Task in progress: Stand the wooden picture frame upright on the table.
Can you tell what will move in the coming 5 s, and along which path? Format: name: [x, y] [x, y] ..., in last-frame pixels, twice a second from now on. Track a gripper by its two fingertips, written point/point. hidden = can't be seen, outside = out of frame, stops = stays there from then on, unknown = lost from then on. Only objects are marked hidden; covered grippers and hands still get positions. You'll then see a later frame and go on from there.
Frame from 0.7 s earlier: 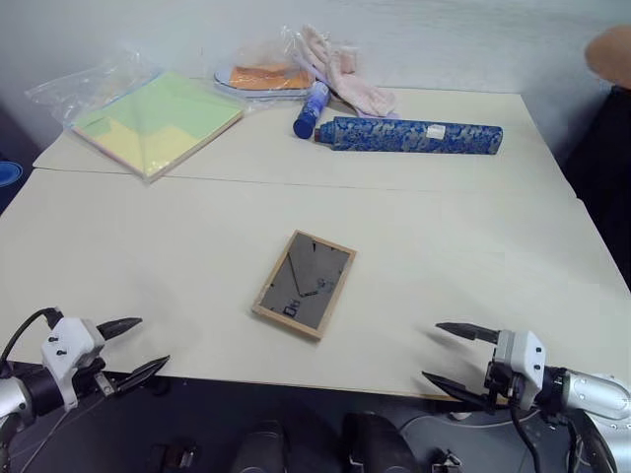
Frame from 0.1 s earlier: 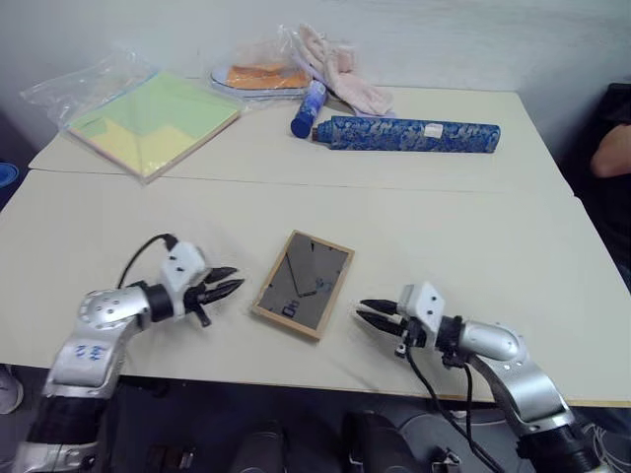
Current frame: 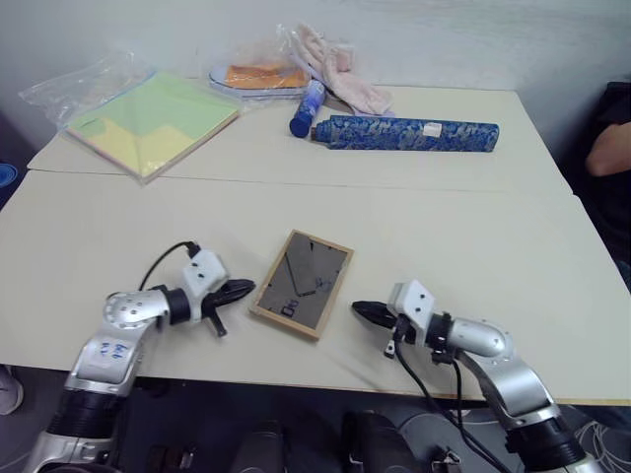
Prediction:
wooden picture frame: [305, 284] [310, 283] [316, 283] [320, 280] [320, 271] [318, 260] [322, 259] [324, 265] [315, 260] [319, 262] [341, 235]
left gripper: [253, 283]/[255, 286] [265, 294]/[267, 295] [276, 305]/[279, 305] [294, 307]/[299, 303] [308, 300]/[315, 292] [299, 298]/[306, 291] [299, 299]/[305, 294] [302, 297]/[309, 290] [294, 285]/[301, 278] [291, 285]/[300, 274] [252, 267]/[267, 265]
right gripper: [352, 304]/[351, 306] [355, 306]/[354, 309] [357, 309]/[356, 312] [357, 309]/[356, 312] [360, 297]/[357, 306] [363, 267]/[355, 293] [330, 240]/[319, 279] [348, 248]/[339, 299] [364, 233]/[359, 282] [342, 236]/[340, 264] [357, 234]/[348, 252]

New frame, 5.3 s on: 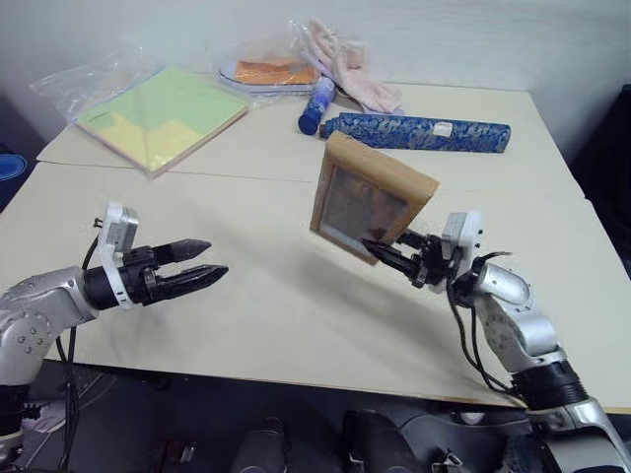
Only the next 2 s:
wooden picture frame: [370, 199] [360, 223] [357, 233] [340, 264] [343, 267]
left gripper: [211, 243]/[229, 268] [230, 238]/[250, 272] [240, 242]/[259, 276] [241, 249]/[260, 283] [238, 253]/[257, 288]
right gripper: [380, 228]/[360, 239] [373, 252]/[355, 267] [366, 256]/[354, 265] [355, 285]/[344, 297] [354, 292]/[342, 306]

